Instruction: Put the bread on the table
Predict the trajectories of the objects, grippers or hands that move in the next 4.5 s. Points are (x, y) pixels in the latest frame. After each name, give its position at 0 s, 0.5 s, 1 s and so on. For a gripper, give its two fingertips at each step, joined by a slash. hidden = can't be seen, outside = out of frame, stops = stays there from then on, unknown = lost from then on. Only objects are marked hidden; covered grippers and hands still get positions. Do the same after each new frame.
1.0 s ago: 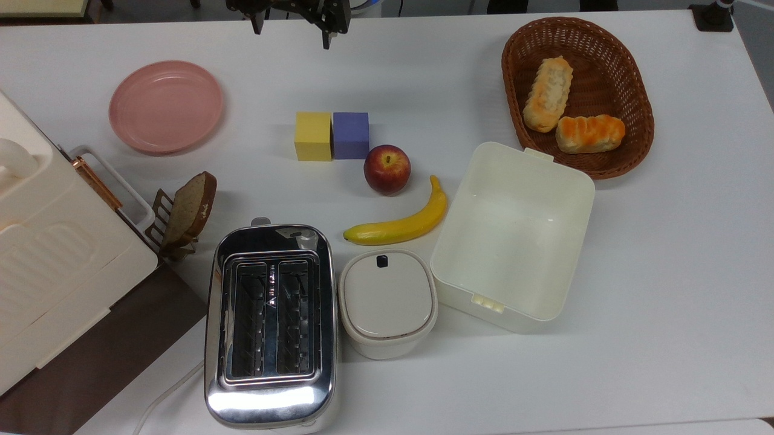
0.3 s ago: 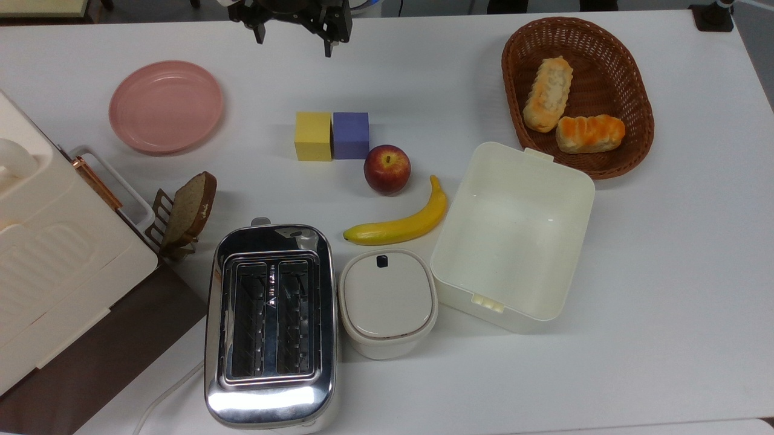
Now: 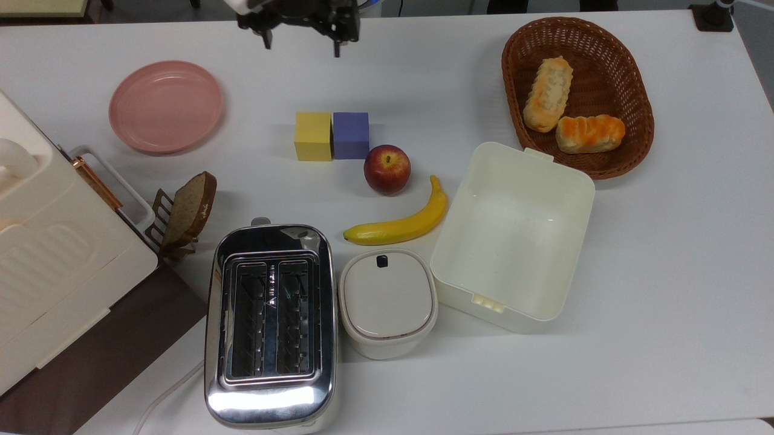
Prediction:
pale golden bread roll: (548, 94) (548, 94) (548, 94) (548, 94) (548, 94) (549, 90) (554, 78) (496, 71) (411, 106) (366, 106)
gripper: (271, 44)/(332, 52) (391, 52)/(448, 40) (498, 27)/(549, 12) (549, 22)/(598, 20) (541, 70)/(583, 69) (537, 91)/(568, 91) (551, 74)/(562, 75) (492, 56)/(501, 58) (410, 48)/(453, 55) (341, 47)/(401, 53)

